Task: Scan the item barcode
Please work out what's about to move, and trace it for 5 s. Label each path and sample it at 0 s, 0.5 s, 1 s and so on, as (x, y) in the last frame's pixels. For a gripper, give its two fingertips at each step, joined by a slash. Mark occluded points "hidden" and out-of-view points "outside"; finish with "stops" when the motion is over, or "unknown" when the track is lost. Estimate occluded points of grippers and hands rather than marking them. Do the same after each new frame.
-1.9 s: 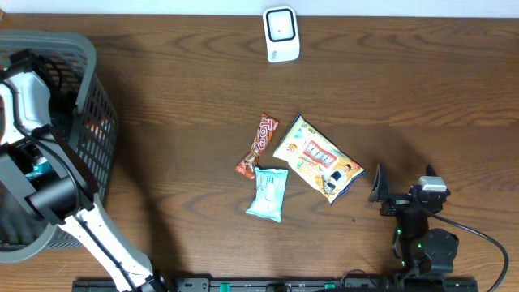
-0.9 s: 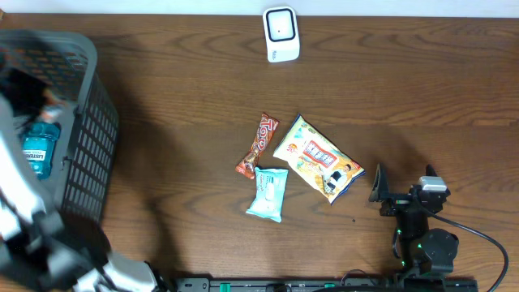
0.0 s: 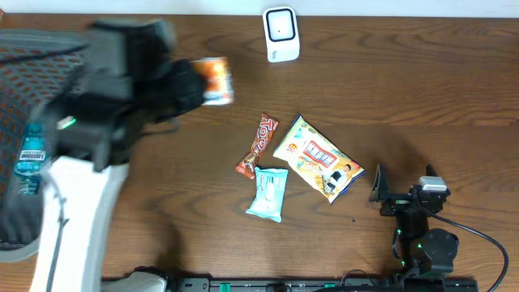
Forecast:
small orange packet: (212, 81) (324, 102) (331, 119) (338, 135) stops
robot's left gripper: (212, 79)/(214, 79) (321, 100)/(323, 100) (334, 134)/(339, 134) (331, 110)/(359, 116) (216, 43)/(265, 51) (25, 112)/(65, 70) outside (20, 179)/outside (39, 184)/(13, 155) (41, 184)/(15, 158) (45, 185)/(20, 160)

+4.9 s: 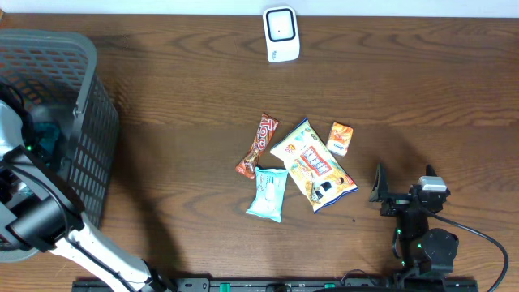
blue Listerine bottle: (36, 155) (47, 151) (49, 152) (44, 148) (33, 165) (33, 166) (33, 166) (34, 166) (36, 165) (40, 164) (34, 152)
robot's left gripper: (42, 183)/(16, 158) (48, 187)/(30, 166) (40, 188)/(33, 167) (19, 176)/(13, 149) outside outside (37, 176)/(16, 143) (42, 178)/(22, 149) (43, 181)/(29, 161) (40, 183)/(31, 163) (31, 179)/(24, 156)

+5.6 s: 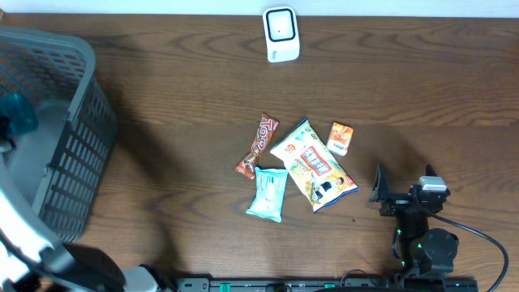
blue Listerine bottle: (11, 114) (55, 81) (191, 93) (239, 127) (259, 137) (267, 142) (276, 147) stops
robot's left gripper: outside (48, 91)/(39, 57) (182, 98)/(200, 74) (224, 126)/(248, 114) (262, 141)/(285, 135) (262, 137)/(298, 141) (248, 22)/(301, 36) outside/(234, 25) (105, 68)/(176, 92) (22, 176)/(111, 180) (29, 238)/(117, 249)

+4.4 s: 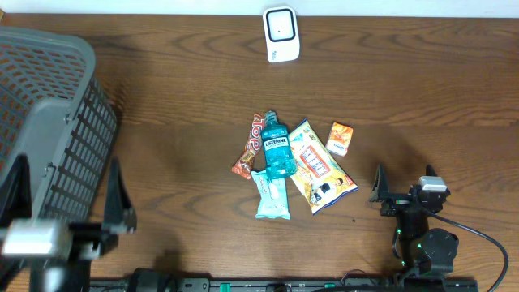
robot's left gripper: (29, 157)/(116, 162) (28, 230)/(116, 240) (7, 262)/(104, 265) outside/(59, 231) (55, 177)/(118, 169) (111, 158)/(160, 154) (131, 160)/(174, 157) (133, 169)/(174, 163) stops
robot's right gripper: (380, 164)/(425, 166) (379, 164)/(423, 166) (357, 172)/(386, 166) (331, 199)/(351, 181) (328, 205)/(344, 186) (324, 214)/(339, 192) (323, 217)/(337, 193) (327, 209)/(341, 192) (331, 172)/(358, 171) (272, 197)/(311, 187) (254, 185)/(285, 175)

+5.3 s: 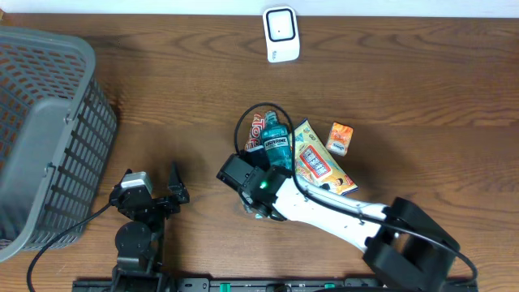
light teal wipes pack: (268, 194) (267, 195) (266, 197) (265, 198) (267, 198) (265, 195) (288, 169) (293, 157) (283, 164) (279, 169) (284, 167)
robot's right gripper: (252, 194)/(276, 185) (259, 195)/(264, 193) (253, 185)/(253, 185) (248, 187)/(273, 172) (243, 207)/(267, 189) (259, 204)/(259, 204) (272, 168)/(273, 168) (297, 153)/(298, 153) (258, 164)/(258, 164) (262, 167)/(263, 168) (275, 171)/(275, 171)

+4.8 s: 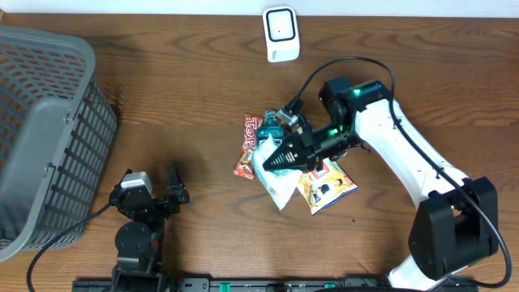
light teal wipes pack: (277, 172) (294, 148) (311, 79) (311, 42) hidden hidden hidden (511, 130) (507, 118) (495, 109) hidden
robot's right gripper: (266, 168)/(266, 168) (286, 145)/(287, 145) (307, 75)/(308, 75) (297, 34)/(298, 33) (274, 15)/(274, 14) (289, 14)/(289, 14) (416, 30)/(417, 30) outside outside (483, 7)/outside (356, 94)/(388, 99)

